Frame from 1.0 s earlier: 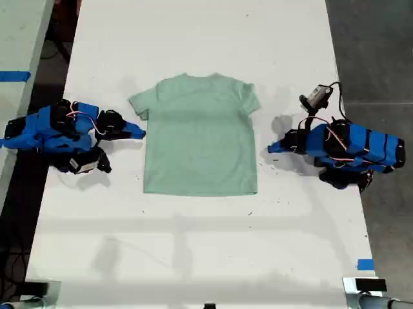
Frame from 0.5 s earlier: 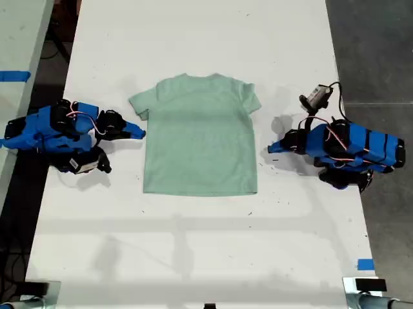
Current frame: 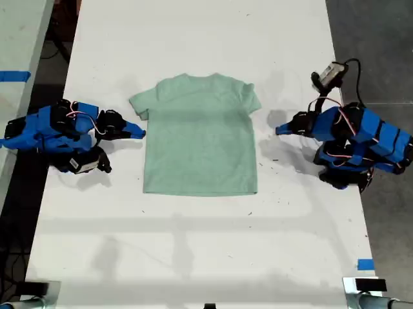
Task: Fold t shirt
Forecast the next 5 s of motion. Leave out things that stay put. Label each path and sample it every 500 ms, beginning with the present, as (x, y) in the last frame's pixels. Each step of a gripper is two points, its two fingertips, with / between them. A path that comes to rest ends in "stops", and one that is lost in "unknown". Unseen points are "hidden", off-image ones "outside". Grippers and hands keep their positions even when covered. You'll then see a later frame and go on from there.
robot's right gripper: (277, 133)/(279, 134) (272, 92)/(286, 95) (265, 98)/(276, 100) (258, 95)/(260, 96) (258, 77)/(260, 77) (218, 104)/(219, 104) (218, 111)/(231, 107) (269, 79)/(275, 80) (270, 149)/(271, 149) stops

